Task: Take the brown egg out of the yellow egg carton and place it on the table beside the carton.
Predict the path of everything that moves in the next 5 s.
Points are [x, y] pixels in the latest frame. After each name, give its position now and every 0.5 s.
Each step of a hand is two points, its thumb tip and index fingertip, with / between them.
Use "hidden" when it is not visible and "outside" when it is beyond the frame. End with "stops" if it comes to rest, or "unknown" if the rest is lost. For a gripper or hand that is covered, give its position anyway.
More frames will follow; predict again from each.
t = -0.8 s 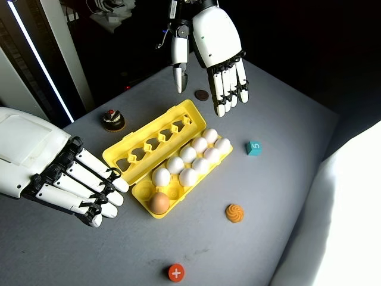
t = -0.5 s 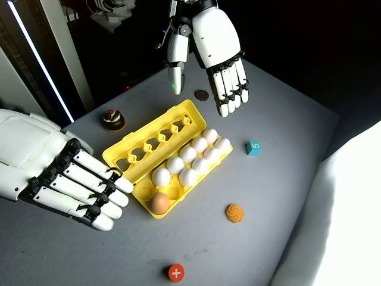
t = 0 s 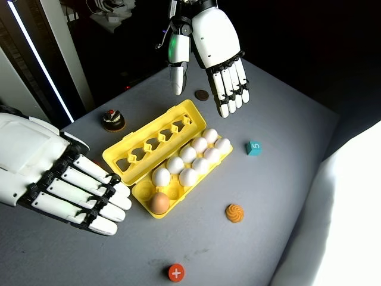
left robot hand: [88, 155]/[128, 194] [118, 180]/[149, 200] [137, 194]/[164, 210] [144, 196]/[169, 208] [149, 197]/[170, 207] [150, 198]/[170, 207] [152, 199]/[171, 208] [153, 200]/[173, 209] [155, 201]/[176, 211] [140, 218]/[162, 227] [130, 236]/[153, 245]

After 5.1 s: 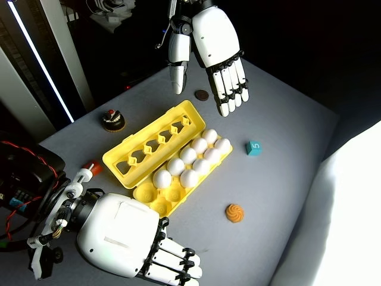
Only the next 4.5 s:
left robot hand: [129, 240]/[151, 248] [128, 247]/[151, 257] [126, 252]/[149, 261] [124, 256]/[147, 266] [120, 262]/[145, 271] [117, 266]/[145, 274] [118, 261]/[155, 267] [131, 229]/[171, 241] [101, 193]/[132, 229] [76, 184]/[93, 219]

